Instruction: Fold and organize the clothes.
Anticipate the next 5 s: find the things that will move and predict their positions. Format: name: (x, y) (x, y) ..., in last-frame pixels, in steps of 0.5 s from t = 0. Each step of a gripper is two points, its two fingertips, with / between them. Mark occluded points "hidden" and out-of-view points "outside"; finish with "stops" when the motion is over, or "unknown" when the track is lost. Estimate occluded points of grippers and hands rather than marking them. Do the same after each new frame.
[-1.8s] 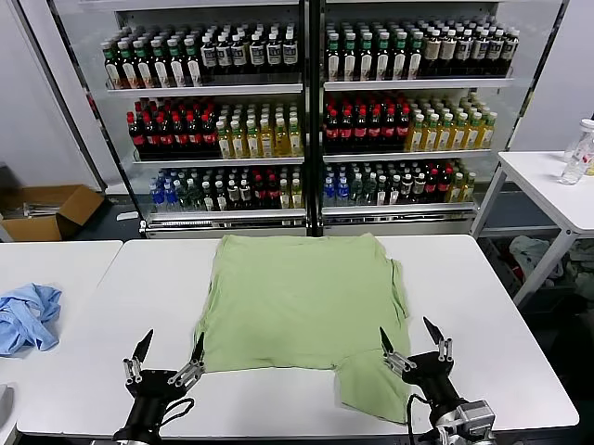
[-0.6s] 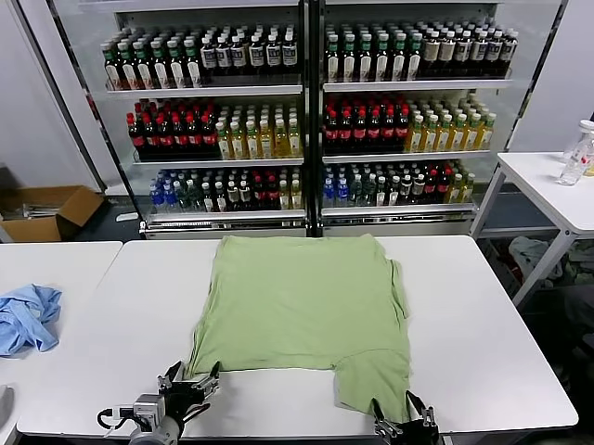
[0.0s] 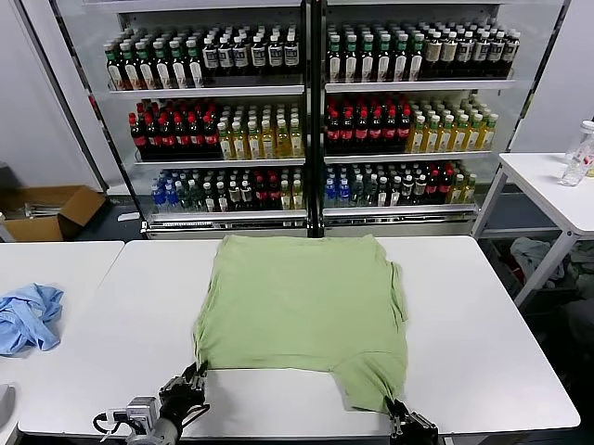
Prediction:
green shirt: (307, 310) (304, 304) (303, 292) (303, 283) (303, 283) (303, 283) (303, 283) (306, 293) (307, 319) (306, 332) (306, 333)
robot's left gripper: (201, 370)/(210, 369) (197, 350)/(200, 350) (200, 324)/(203, 324) (211, 302)/(214, 302) (202, 304)/(223, 300) (193, 318)/(221, 312) (205, 314)/(213, 312) (204, 324)/(206, 323) (184, 362)/(187, 361) (161, 360)/(182, 357) (169, 316)/(206, 312)
robot's right gripper: (392, 402)/(389, 402) (409, 345)/(406, 345) (402, 294)/(399, 295) (387, 289)/(384, 290) (398, 296)/(377, 303) (404, 313)/(378, 319) (392, 323)/(386, 324) (396, 339)/(393, 340) (410, 362)/(402, 364) (436, 322)/(403, 328) (413, 273)/(378, 278)

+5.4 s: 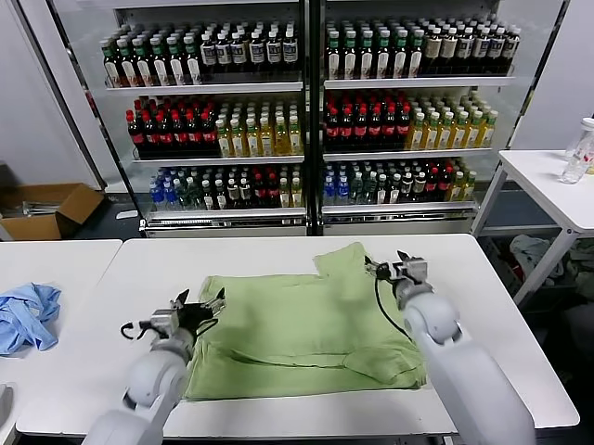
robot's left gripper: (191, 288)/(225, 287) (196, 276)/(228, 274) (209, 281)/(227, 280) (218, 287)/(220, 287) (213, 276)/(214, 275) (204, 275)/(205, 275) (205, 297)/(206, 297) (208, 293)/(222, 292) (219, 277)/(250, 279) (224, 283)/(250, 285) (232, 286)/(240, 286)
robot's right gripper: (394, 250)/(364, 254) (379, 254)/(350, 258) (365, 262)/(351, 264) (356, 266)/(355, 267) (358, 251)/(357, 252) (372, 250)/(370, 250) (391, 278)/(388, 278) (389, 292)/(387, 292) (385, 288)/(383, 289) (385, 283)/(383, 283) (386, 278)/(384, 278)

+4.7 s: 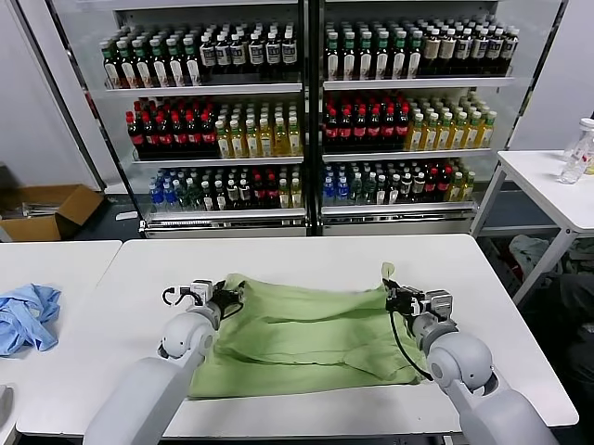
green shirt: (306, 339) (306, 338) (305, 337) (305, 342) (307, 350) (308, 352) (305, 352) (297, 351) (259, 348) (218, 341) (234, 342)
robot's left gripper: (227, 284)/(245, 285) (235, 288)/(237, 288) (223, 276)/(225, 276) (220, 290)/(222, 289) (216, 326)/(218, 326) (196, 329)/(216, 328) (193, 341)/(229, 338) (201, 346)/(219, 344) (161, 334)/(163, 334) (136, 295)/(138, 294) (221, 293)/(223, 292)
robot's right gripper: (386, 281)/(383, 281) (386, 276)/(384, 276) (392, 273)/(390, 273) (396, 287)/(393, 287) (402, 311)/(396, 312) (408, 317)/(381, 323) (409, 322)/(373, 331) (410, 320)/(374, 329) (413, 315)/(376, 324) stops

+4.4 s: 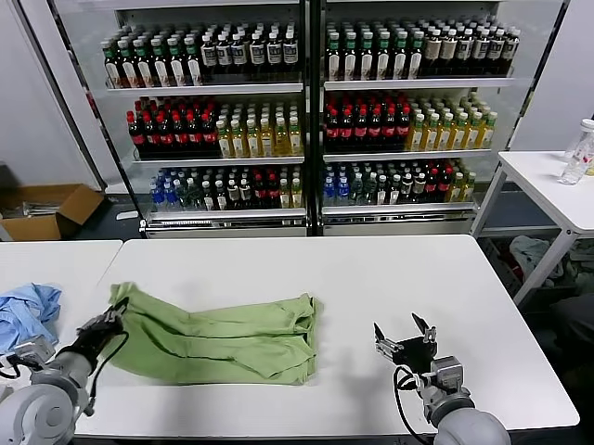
green shirt: (215, 341) (231, 342) (246, 342) (262, 343) (262, 343) (262, 343) (265, 343) (227, 335) (189, 322) (168, 314) (212, 321)
robot's left gripper: (123, 301)/(126, 301) (206, 292)/(207, 291) (268, 297)/(270, 296) (252, 301)/(269, 294) (191, 330)/(224, 327) (200, 333)/(223, 332) (218, 331)/(221, 329) (192, 312)/(194, 311) (99, 267)/(100, 266) (179, 287)/(180, 286) (263, 297)/(266, 297)
robot's right gripper: (412, 317)/(375, 326) (415, 319)/(378, 327) (417, 315)/(379, 324) (415, 315)/(378, 323) (415, 315)/(378, 324) (417, 315)/(380, 324) (419, 315)/(381, 324) (420, 313)/(382, 321) (414, 310)/(376, 319) (409, 310)/(371, 319) (410, 304)/(372, 314)

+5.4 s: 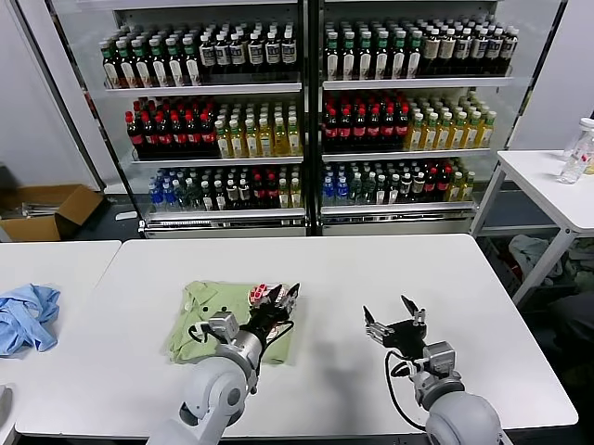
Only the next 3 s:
green shirt: (233, 323) (235, 322) (245, 318) (261, 312) (296, 301) (311, 297) (312, 297)
robot's left gripper: (284, 288)/(297, 286) (212, 283)/(245, 277) (173, 296)/(209, 289) (166, 305)/(202, 296) (173, 309)/(210, 302) (173, 306)/(212, 302) (175, 307)/(215, 304)
robot's right gripper: (403, 300)/(366, 309) (334, 309)/(301, 316) (297, 314)/(273, 317) (292, 311)/(286, 311) (337, 290)/(334, 290) (391, 273)/(369, 278) (424, 284)/(384, 291)

